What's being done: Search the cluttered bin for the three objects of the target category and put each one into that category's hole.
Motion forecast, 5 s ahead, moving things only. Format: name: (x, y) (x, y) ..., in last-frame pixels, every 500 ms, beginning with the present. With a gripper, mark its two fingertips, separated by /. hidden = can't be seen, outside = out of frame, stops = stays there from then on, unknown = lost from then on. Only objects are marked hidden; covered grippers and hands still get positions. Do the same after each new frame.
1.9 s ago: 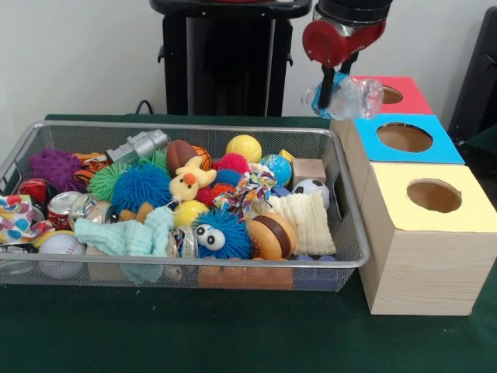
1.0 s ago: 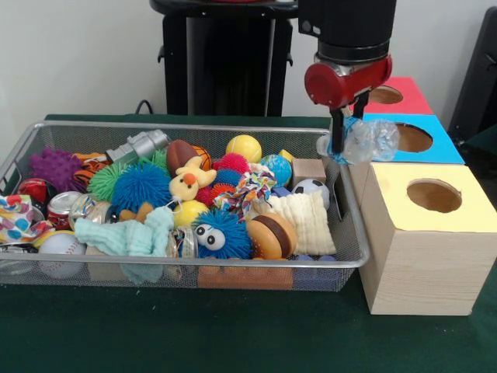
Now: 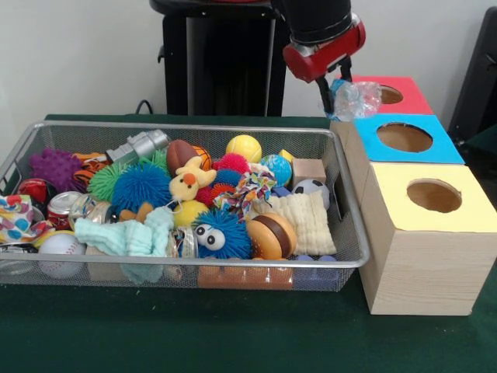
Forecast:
crushed clear plastic bottle: (354, 100) (384, 106) (412, 96) (427, 94) (438, 98) (446, 96) (457, 94) (460, 99) (447, 106) stops
gripper: (344, 102)/(335, 108) (379, 110)/(372, 117) (405, 97)/(399, 105) (420, 97)/(415, 105) (430, 99)/(426, 107) (435, 96)/(433, 104) (450, 96)/(447, 104) (449, 104)/(446, 112) (437, 110)/(433, 119) (439, 111)/(436, 120) (442, 113)/(439, 122)

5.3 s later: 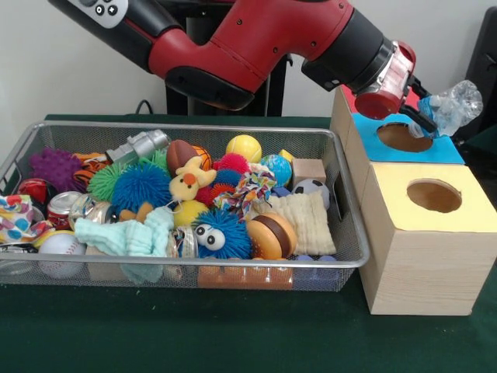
crushed clear plastic bottle: (449, 110) (442, 111) (434, 114) (429, 118) (422, 127) (414, 134) hidden hidden hidden hidden hidden
gripper: (442, 113)/(440, 122) (436, 113)/(434, 122) (426, 116)/(424, 125) (423, 121)/(421, 129) (422, 122)/(420, 141) (414, 121)/(412, 140) (407, 119)/(406, 139) (389, 115)/(387, 135) (371, 115)/(370, 134) (353, 122)/(352, 140) (321, 139)/(317, 156)

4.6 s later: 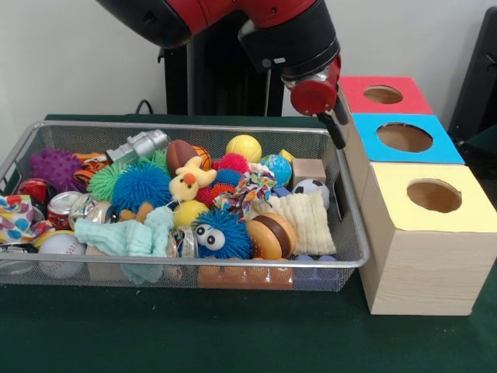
gripper: (347, 125)/(347, 142) (315, 142)/(311, 159) (282, 153)/(275, 170) (256, 155)/(246, 173) (223, 153)/(212, 171) (188, 163)/(173, 180) (145, 181)/(125, 197) (131, 190)/(111, 206) (124, 198)/(104, 214) (109, 219)/(91, 236) (114, 234)/(99, 252)

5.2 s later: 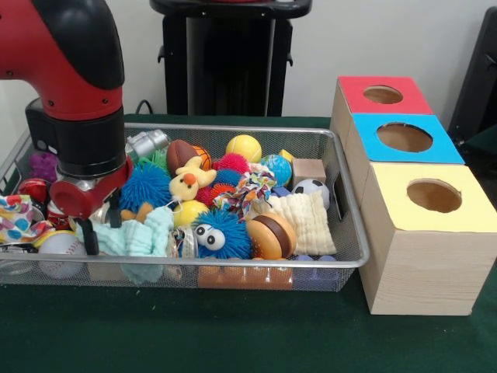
mint green cloth: (133, 241) (133, 241) (133, 241) (133, 242) (133, 239) (140, 201) (146, 169) (168, 150) (193, 129) (233, 111) (266, 105)
gripper: (115, 236)/(100, 254) (114, 237)/(98, 255) (111, 240)/(95, 259) (103, 251)/(103, 251) (103, 240)/(103, 240) (109, 178)/(109, 178) (125, 111)/(125, 111) (162, 80)/(162, 80) (198, 47)/(198, 47) (246, 24)/(246, 24) (277, 24)/(277, 24)

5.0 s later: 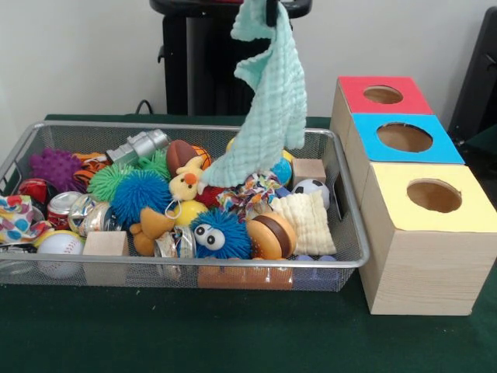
mint green cloth: (266, 105) (286, 120) (308, 141) (295, 158) (284, 167) (287, 192) stops
gripper: (277, 24)/(277, 24) (300, 51)/(300, 51) (317, 87)/(317, 87) (298, 109)/(298, 109) (273, 123)/(273, 123) (261, 133)/(255, 148) (257, 131)/(250, 146) (220, 143)/(209, 159) (171, 174)/(158, 191) (158, 197)/(145, 215) (148, 193)/(135, 211)

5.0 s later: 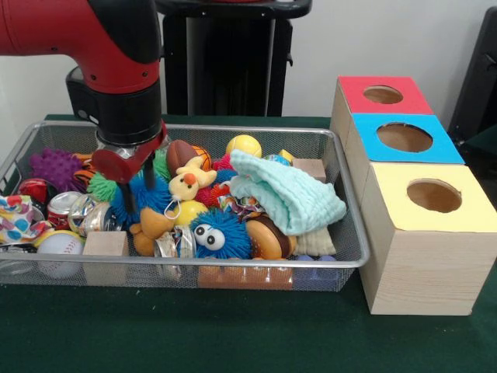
blue spiky ball: (141, 199) (141, 199) (141, 199) (142, 200) (145, 203) (149, 207) (150, 211) (150, 208) (173, 168) (194, 135) (208, 119)
gripper: (147, 192)/(135, 211) (124, 168)/(110, 188) (129, 172)/(115, 192) (140, 179)/(126, 199) (146, 186)/(133, 206) (150, 208)/(140, 222) (143, 216)/(143, 216) (144, 205)/(144, 205) (159, 165)/(159, 165) (180, 129)/(180, 129) (195, 114)/(195, 114)

